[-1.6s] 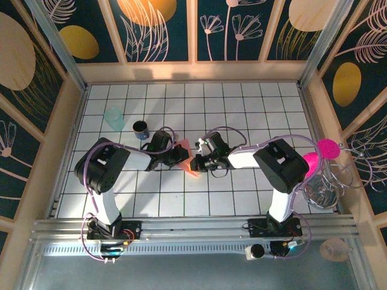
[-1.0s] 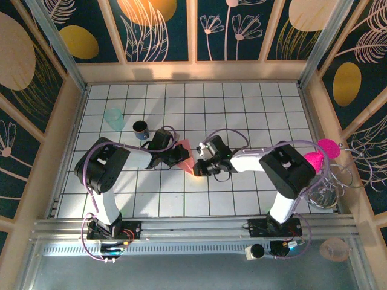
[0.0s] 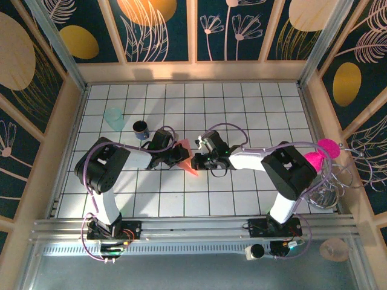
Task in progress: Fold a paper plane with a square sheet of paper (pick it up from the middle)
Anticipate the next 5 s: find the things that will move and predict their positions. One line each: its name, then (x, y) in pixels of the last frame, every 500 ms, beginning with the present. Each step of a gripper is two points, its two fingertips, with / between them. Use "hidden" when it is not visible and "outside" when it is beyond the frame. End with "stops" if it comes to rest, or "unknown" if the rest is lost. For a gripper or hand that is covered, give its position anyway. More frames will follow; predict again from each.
robot's left gripper: (188, 156)/(189, 156) (188, 156)/(188, 155) (188, 156)/(188, 156) (188, 156)/(188, 156) (188, 156)/(188, 155) (187, 155)/(187, 155) (185, 154)/(185, 154) (189, 161)/(190, 161) (189, 161)/(189, 160) (181, 150)/(181, 150) (171, 141)/(171, 141)
robot's right gripper: (191, 165)/(191, 165) (191, 167)/(192, 167) (193, 169)/(193, 169) (199, 177)/(199, 177) (194, 166)/(194, 166) stops

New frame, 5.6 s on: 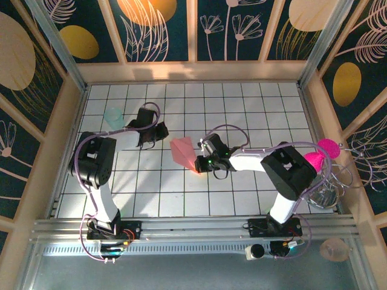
pink folded paper: (184, 154) (187, 155) (187, 155) (187, 155) (187, 155) (187, 155) (178, 144) (166, 130) (174, 136) (181, 144) (183, 144)
robot's left gripper: (166, 133)/(166, 132) (174, 143)/(179, 141) (179, 153)/(183, 149) (182, 154)/(186, 150) (187, 154)/(190, 151) (188, 153)/(189, 153) (183, 143)/(183, 143) (171, 126)/(172, 126) (175, 140)/(175, 140) (180, 143)/(184, 144) (186, 158)/(195, 156)
robot's right gripper: (197, 167)/(197, 167) (198, 146)/(203, 147) (197, 150)/(201, 151) (197, 154)/(198, 154) (197, 156)/(197, 156) (197, 155)/(198, 155) (208, 143)/(211, 144) (222, 140)/(227, 142) (228, 141)/(234, 144) (234, 141)/(240, 145) (230, 137)/(239, 142)

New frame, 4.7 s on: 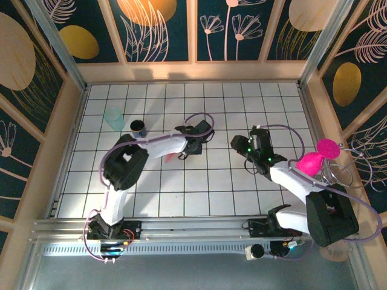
pink folded paper: (181, 145) (184, 143) (184, 143) (183, 144) (184, 145) (186, 145) (186, 145) (186, 145) (188, 143) (198, 142) (204, 142)
robot's left gripper: (184, 147)/(192, 147) (181, 165)/(191, 161) (174, 149)/(185, 144) (177, 146)/(187, 142) (178, 147)/(186, 143) (180, 148)/(186, 143) (180, 148)/(186, 143) (180, 148)/(186, 143) (178, 149)/(186, 144) (185, 149)/(197, 150) (193, 149)/(203, 155)
robot's right gripper: (234, 140)/(240, 144) (227, 137)/(236, 142) (214, 139)/(222, 143) (207, 138)/(214, 144) (198, 141)/(204, 147) (193, 149)/(199, 155) (192, 149)/(196, 153) (191, 149)/(194, 152) (193, 148)/(193, 148) (204, 146)/(204, 146) (208, 146)/(208, 146)

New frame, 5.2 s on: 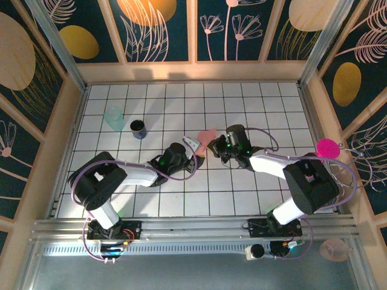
pink folded paper: (204, 143) (204, 143) (205, 145) (207, 148) (208, 150) (210, 153) (210, 154) (207, 154) (206, 154) stops
robot's left gripper: (195, 150)/(203, 156) (196, 154)/(201, 159) (198, 154)/(200, 156) (199, 157)/(200, 158) (202, 162)/(202, 162) (204, 163)/(204, 163) (204, 161)/(205, 161) (202, 161)/(202, 161) (201, 162)/(201, 162) (197, 162)/(199, 161) (192, 161)/(197, 159)
robot's right gripper: (208, 146)/(208, 146) (207, 147)/(207, 147) (207, 147)/(207, 147) (217, 140)/(222, 147) (222, 144)/(228, 151) (217, 147)/(225, 152) (211, 148)/(219, 152) (209, 149)/(217, 153) stops

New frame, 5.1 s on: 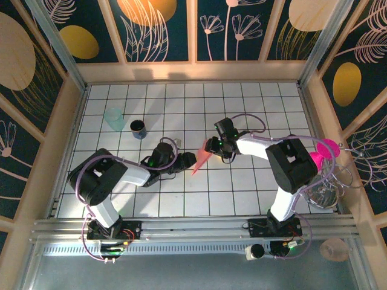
robot's left gripper: (192, 161)/(197, 159) (192, 167)/(198, 166) stops
robot's right gripper: (208, 150)/(217, 153) (208, 150)/(217, 153) (209, 150)/(217, 153) (210, 151)/(217, 153) (211, 151)/(217, 153) (211, 151)/(217, 153) (209, 147)/(217, 150) (200, 144)/(202, 144) (200, 149)/(201, 150) (204, 150)/(204, 150) (206, 152)/(207, 153)

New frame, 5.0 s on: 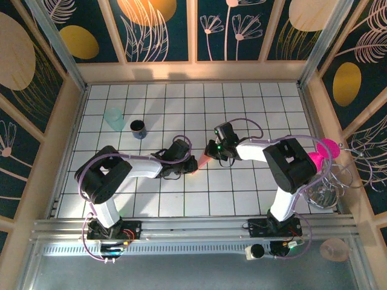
robot's left gripper: (194, 167)/(195, 167) (191, 165)/(195, 164) (200, 156)/(200, 156) (204, 161)/(204, 161) (204, 161)/(204, 161) (202, 163)/(202, 163) (197, 164)/(197, 164) (206, 163)/(206, 163) (205, 165)/(205, 165) (198, 171)/(199, 171) (189, 178)/(189, 178)

